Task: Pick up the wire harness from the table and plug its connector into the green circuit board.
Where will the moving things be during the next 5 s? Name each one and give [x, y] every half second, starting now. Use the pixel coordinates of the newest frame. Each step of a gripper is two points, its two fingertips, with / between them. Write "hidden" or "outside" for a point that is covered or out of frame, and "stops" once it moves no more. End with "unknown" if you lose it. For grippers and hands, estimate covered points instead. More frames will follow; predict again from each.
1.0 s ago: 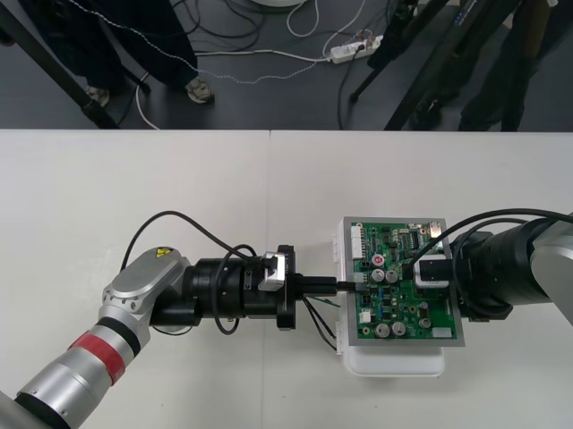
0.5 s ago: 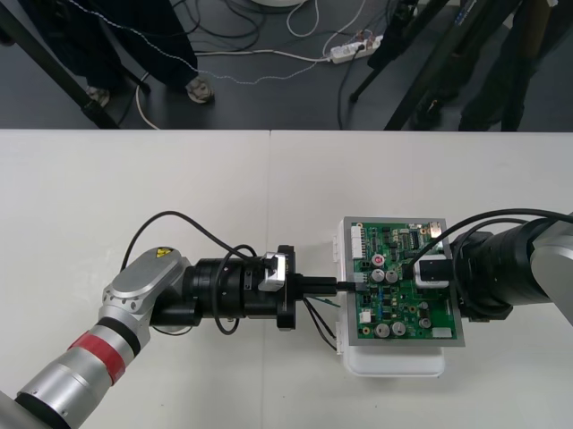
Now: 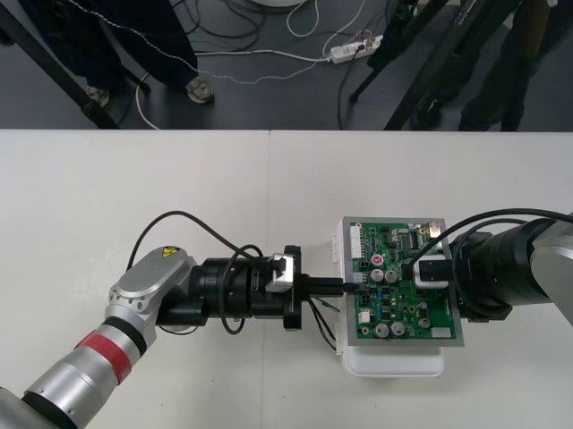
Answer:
robot's left gripper: [337, 294]/[337, 292] [338, 294]/[338, 292] [341, 313]/[339, 270] [300, 305]/[303, 250] [253, 282]/[263, 224] [221, 253]/[234, 187] [204, 242]/[219, 168] [199, 236]/[212, 163] stops
robot's right gripper: [452, 306]/[445, 250] [452, 306]/[445, 250] [452, 307]/[445, 251] [460, 302]/[454, 245] [496, 285]/[489, 224] [478, 285]/[462, 214] [472, 285]/[449, 203] [470, 281]/[447, 193] [462, 273]/[444, 186] stops

